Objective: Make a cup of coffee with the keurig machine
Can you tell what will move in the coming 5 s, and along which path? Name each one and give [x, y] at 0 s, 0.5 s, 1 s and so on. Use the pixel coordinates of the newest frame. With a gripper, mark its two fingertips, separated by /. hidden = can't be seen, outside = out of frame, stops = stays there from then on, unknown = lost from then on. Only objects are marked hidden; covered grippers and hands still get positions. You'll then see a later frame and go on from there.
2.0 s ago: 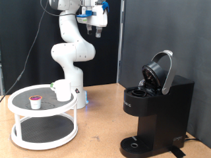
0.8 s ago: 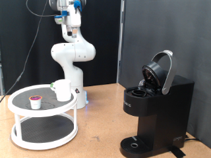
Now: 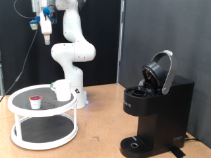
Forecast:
white coffee pod with purple top: [36, 102] [36, 102] [36, 102] [36, 102] [36, 102] [36, 102] [36, 102] [36, 100] [36, 96] [40, 89] [47, 81]
gripper: [46, 41]/[47, 44] [45, 43]/[46, 45] [38, 58]/[37, 62] [37, 77]/[35, 82] [38, 89]/[36, 95] [36, 95]/[35, 101] [35, 98]/[33, 105] [35, 100]/[34, 103] [35, 98]/[34, 101] [34, 88]/[33, 90] [43, 82]/[42, 84]

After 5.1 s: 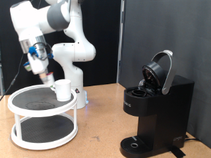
white coffee pod with purple top: [48, 80] [65, 73] [82, 66] [98, 60] [111, 55] [124, 51] [131, 58] [134, 73] [135, 81] [136, 85] [137, 89]
gripper: [47, 79]/[47, 81] [62, 73]/[63, 75] [79, 65]/[80, 67] [93, 62]/[95, 64] [108, 53]/[110, 54] [126, 49]/[129, 50] [126, 61]/[128, 62] [130, 75]/[133, 77] [131, 83]/[134, 85] [131, 87]/[134, 90] [133, 88]/[136, 91]

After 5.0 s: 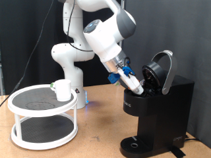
white coffee pod with purple top: [137, 89] [138, 90] [139, 92] stops
gripper: [133, 88]/[136, 91] [134, 82]/[141, 88] [131, 71]/[137, 76] [132, 57]/[137, 60] [126, 40]/[129, 41] [136, 31]/[142, 31] [153, 29]/[160, 29] [157, 29]/[166, 29] [171, 30]/[182, 30] [183, 35]/[195, 35] [179, 37]/[192, 38]

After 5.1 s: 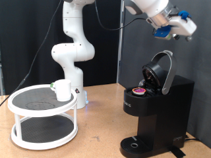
black Keurig lid with silver handle: [159, 72] [159, 72] [157, 73] [152, 75] [149, 80] [147, 84] stops
gripper: [178, 39]/[188, 41] [171, 50]/[173, 51] [170, 51]/[170, 51] [155, 52]/[155, 52] [138, 62]/[138, 62] [124, 77]/[124, 77] [119, 95]/[119, 95] [122, 93]/[122, 93] [121, 80]/[121, 80] [126, 66]/[126, 66] [128, 69]/[128, 69]

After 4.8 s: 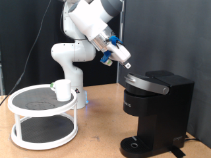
gripper: [128, 67]/[128, 67] [128, 72]/[128, 72] [125, 81]/[125, 82] [123, 89]/[123, 89] [120, 89]/[120, 89] [116, 80]/[116, 80] [114, 78]/[114, 78] [103, 78]/[103, 78] [99, 74]/[99, 74] [90, 65]/[90, 65] [83, 58]/[83, 58]

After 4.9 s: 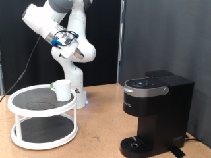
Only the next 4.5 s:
gripper: [83, 58]/[83, 58] [78, 58]/[78, 58] [64, 52]/[64, 52] [53, 53]/[53, 53] [50, 57]/[50, 57] [53, 67]/[53, 67] [52, 70]/[52, 70] [47, 73]/[47, 73] [47, 81]/[46, 82] [52, 83]/[45, 88]

